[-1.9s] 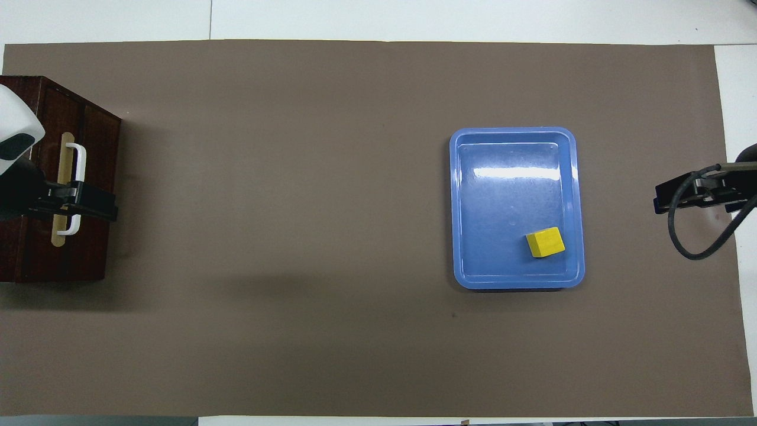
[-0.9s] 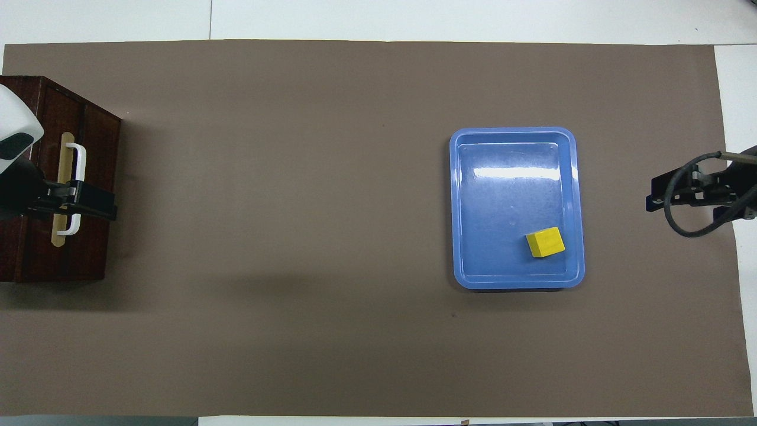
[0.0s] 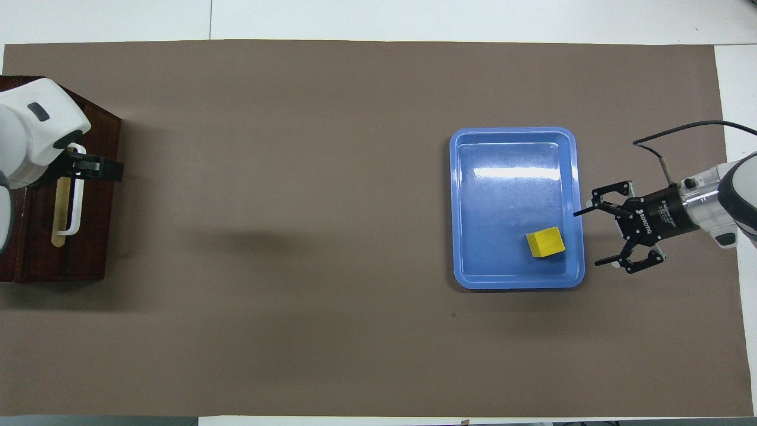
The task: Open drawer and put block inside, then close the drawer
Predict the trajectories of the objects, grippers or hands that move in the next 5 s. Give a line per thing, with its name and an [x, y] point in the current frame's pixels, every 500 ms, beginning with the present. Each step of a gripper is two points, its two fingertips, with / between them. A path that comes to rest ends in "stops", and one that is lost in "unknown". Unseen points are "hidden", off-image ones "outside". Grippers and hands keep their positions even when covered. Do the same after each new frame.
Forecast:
yellow block: [545, 243] [545, 243] [545, 243] [545, 243] [545, 243] [545, 243] [542, 243] [532, 213] [488, 194] [442, 188] [391, 185]
wooden drawer with white handle: [52, 186] [52, 186] [52, 186] [52, 186] [52, 186] [63, 185] [71, 185] [80, 186] [86, 186] stops
robot's left gripper: [111, 172]/[46, 165] [125, 165]/[67, 153] [121, 167]/[66, 157] [125, 179]/[71, 170] [132, 183]/[79, 174] [159, 181]/[108, 172] [176, 182]/[125, 174] [189, 185]/[139, 177] [198, 185]/[147, 178] [202, 161]/[146, 165] [270, 158]/[234, 200]
robot's right gripper: [597, 261]/[576, 216] [571, 255]/[554, 215] [568, 257]/[550, 217] [566, 258]/[548, 219] [566, 259]/[547, 219] [566, 259]/[547, 220] [553, 251]/[542, 229] [546, 222]/[535, 197] [502, 208]/[491, 177] [457, 204]/[448, 172] [393, 205]/[389, 173]

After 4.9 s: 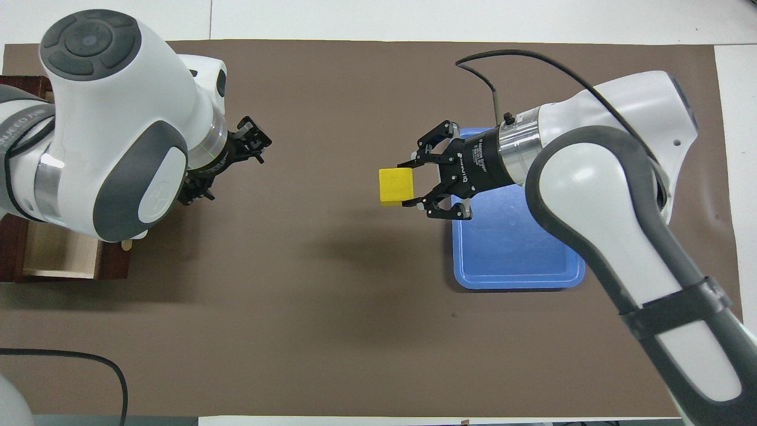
yellow block: [396, 185] [357, 190] [347, 194] [344, 196] [344, 196] [344, 196] [341, 195] [295, 179] [161, 149] [68, 158] [86, 167]
robot's left gripper: [264, 158]/[223, 196] [292, 157]/[290, 212] [313, 164]/[316, 219] [328, 167]/[329, 222] [330, 170]/[331, 219] [329, 179]/[329, 211] [328, 178]/[329, 210] [295, 163]/[294, 194] [149, 130]/[145, 164] [58, 139]/[50, 170] [78, 150]/[74, 178]
robot's right gripper: [399, 203]/[395, 171] [361, 207]/[360, 175] [355, 210]/[354, 178] [351, 214]/[350, 181] [351, 214]/[350, 182] [352, 213]/[350, 180] [349, 218]/[349, 178] [359, 220]/[360, 165] [472, 184]/[462, 128] [574, 195]/[532, 157] [680, 207]/[618, 204]

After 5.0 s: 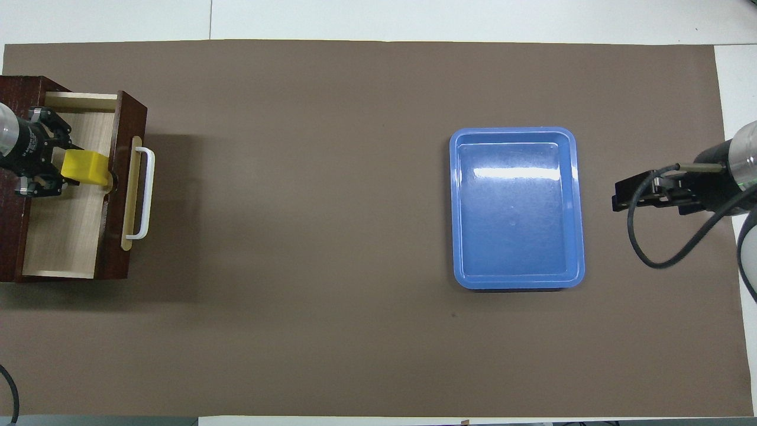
wooden drawer with white handle: [86, 186] [86, 186] [86, 186] [86, 186] [86, 186] [80, 186] [59, 186] [52, 186] stops
robot's left gripper: [78, 150]/[74, 178] [90, 158]/[87, 186] [82, 146]/[75, 194] [112, 142]/[96, 194] [146, 174]/[131, 223] [124, 169]/[111, 217] [75, 162]/[60, 209] [63, 162]/[47, 209] [161, 165]/[138, 213] [160, 186]/[108, 229] [71, 191]/[6, 212]
robot's right gripper: [680, 207]/[618, 204] [719, 232]/[653, 239] [728, 216]/[661, 221] [729, 213]/[662, 219] [728, 213]/[661, 219] [729, 213]/[662, 219] [730, 214]/[663, 220] [730, 214]/[663, 220] [730, 214]/[663, 220] [746, 218]/[679, 222] [742, 208]/[676, 213]

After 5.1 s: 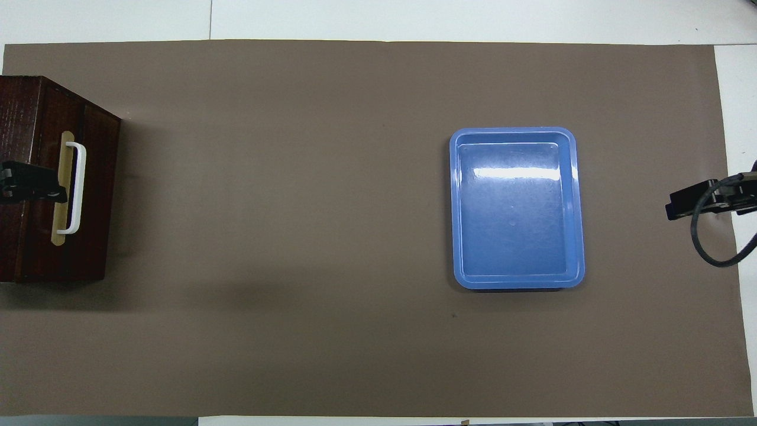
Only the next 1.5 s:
robot's left gripper: [53, 196]/outside [105, 208]/[43, 213] [118, 211]/[56, 211] [117, 223]/[57, 214]

